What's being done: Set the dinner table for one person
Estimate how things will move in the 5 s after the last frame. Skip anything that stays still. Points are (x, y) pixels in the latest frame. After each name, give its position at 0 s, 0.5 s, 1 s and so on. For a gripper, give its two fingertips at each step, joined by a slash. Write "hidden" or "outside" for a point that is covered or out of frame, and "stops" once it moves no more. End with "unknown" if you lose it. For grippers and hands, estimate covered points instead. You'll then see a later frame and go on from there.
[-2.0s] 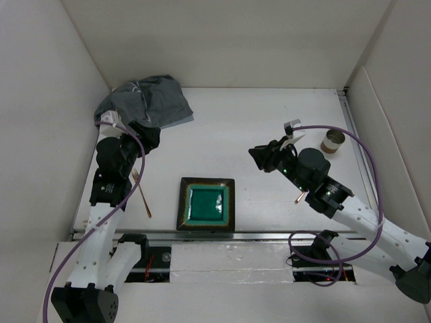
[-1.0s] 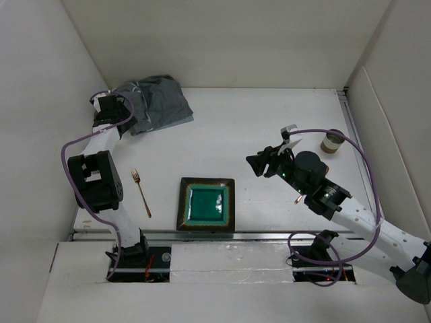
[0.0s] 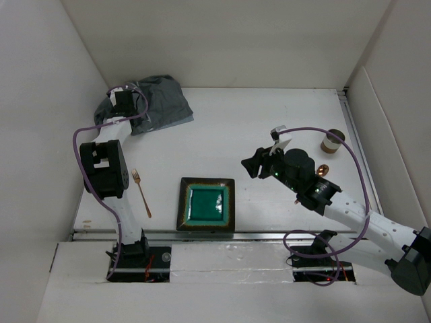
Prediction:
grey striped cloth placemat: (145, 105) (165, 112) (199, 123) (207, 126) stops
robot's left gripper: (135, 123)/(136, 122) (198, 104)/(200, 104) (237, 111)/(248, 107) (170, 152)/(180, 142) (171, 182)/(176, 170) (169, 180)/(172, 170) (168, 173)/(169, 168) (164, 177)/(167, 166) (169, 173)/(171, 168) (165, 161)/(166, 159) (164, 160)/(165, 159)
robot's right gripper: (242, 160)/(252, 157) (246, 149)/(257, 146) (259, 144)/(264, 144) (259, 149)/(260, 149) (255, 148)/(259, 148) (255, 147)/(259, 146) (250, 147)/(260, 147) (257, 139)/(267, 142) (258, 128)/(267, 132) (259, 122)/(268, 128) (250, 125)/(257, 132)

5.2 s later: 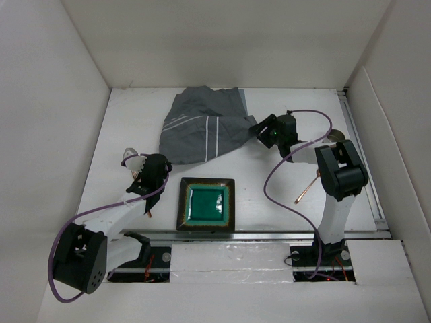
grey striped cloth placemat: (205, 125) (205, 125) (205, 124) (205, 124) (215, 119) (232, 111) (223, 134) (224, 65) (219, 115) (218, 125) (219, 131)
robot's left gripper: (164, 160)/(165, 158) (164, 160)/(165, 158) (164, 160)/(165, 159) (163, 160)/(163, 159) (150, 113)/(151, 112) (120, 60)/(121, 59) (150, 75)/(151, 73) (149, 43)/(150, 42) (166, 145)/(166, 144) (163, 153)/(164, 152) (162, 162)/(164, 160)
robot's right gripper: (251, 128)/(257, 136) (249, 132)/(255, 140) (251, 123)/(256, 130) (255, 125)/(257, 128) (267, 95)/(267, 95) (331, 49)/(331, 49) (284, 68)/(284, 68) (290, 35)/(290, 35) (272, 139)/(272, 139) (269, 155)/(269, 155) (271, 160)/(271, 160)

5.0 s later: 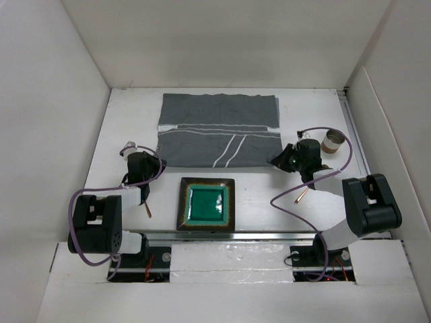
square green plate: (206, 205) (206, 205) (206, 205) (206, 205) (208, 203) (215, 200) (215, 170) (210, 136) (210, 129) (213, 129) (214, 131)
robot's left gripper: (162, 162)/(164, 160) (161, 164)/(163, 162) (154, 163)/(156, 161) (153, 173)/(160, 165) (156, 168)/(157, 167) (155, 168)/(157, 166) (159, 153)/(161, 151) (159, 136)/(162, 135) (161, 142)/(164, 141) stops
robot's right gripper: (272, 161)/(272, 161) (272, 155)/(280, 158) (236, 204)/(243, 201) (227, 207)/(234, 206) (229, 206)/(230, 206) (235, 198)/(235, 198) (238, 164)/(238, 164) (229, 127)/(229, 128) (234, 120)/(234, 120) (234, 128)/(234, 128) (234, 128)/(236, 133)

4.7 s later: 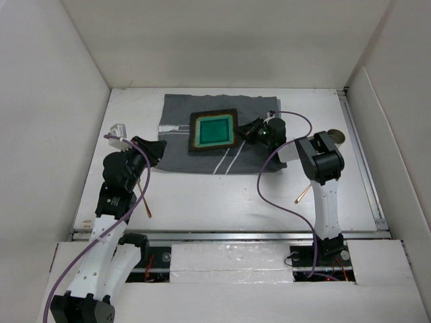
copper fork: (141, 192) (141, 192) (141, 192) (141, 192) (142, 192) (144, 190) (149, 154) (169, 134) (178, 131) stops
robot's left gripper: (162, 142)/(164, 141) (158, 145)/(162, 142) (148, 159)/(154, 154) (138, 188)/(144, 183) (135, 190)/(142, 184) (139, 186)/(141, 185) (143, 154)/(144, 153) (172, 115)/(174, 115) (178, 120)/(179, 120) (179, 126)/(181, 126) (178, 128)/(180, 128)
robot's right gripper: (234, 129)/(234, 129) (236, 127)/(240, 132) (254, 124)/(254, 124) (264, 131)/(265, 131) (271, 135)/(271, 135) (271, 135)/(272, 135) (276, 133)/(277, 133) (275, 134)/(276, 134) (275, 135)/(275, 136) stops

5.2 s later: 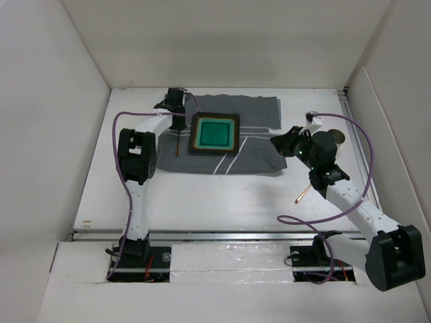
copper spoon: (312, 183) (312, 183) (312, 183) (312, 183) (312, 183) (312, 182) (303, 176) (278, 156) (254, 140) (252, 135) (252, 133)
robot's left gripper: (178, 128)/(181, 128) (178, 119)/(185, 119) (176, 124)/(178, 124) (182, 169)/(186, 172) (180, 178)/(184, 182) (180, 180)/(184, 184) (180, 179)/(184, 183) (174, 174)/(179, 177) (173, 170)/(179, 172) stops
robot's right gripper: (271, 138)/(271, 138) (270, 138)/(270, 138) (282, 144)/(282, 144) (303, 176)/(307, 179) (313, 178)/(318, 182) (315, 180)/(316, 181) (310, 178)/(310, 178) (259, 135)/(259, 135) (251, 134)/(251, 134) (253, 131)/(253, 131) (253, 130)/(253, 130)

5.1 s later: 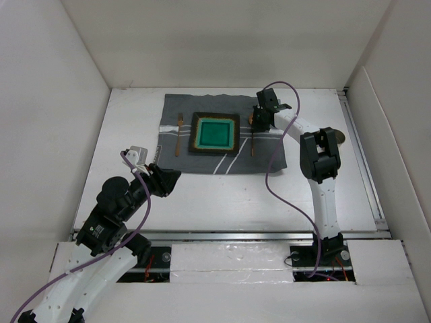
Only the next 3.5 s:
metal cup with brown base: (333, 141) hidden (333, 141) (319, 128) (294, 106) (271, 97) (268, 102) (268, 104)
robot's right gripper: (253, 130)/(254, 130) (261, 118)/(261, 118) (329, 121)/(338, 127) (331, 133)/(331, 133) (288, 93)/(288, 93) (267, 93)/(267, 93) (264, 100)/(264, 100) (256, 102)/(274, 100)

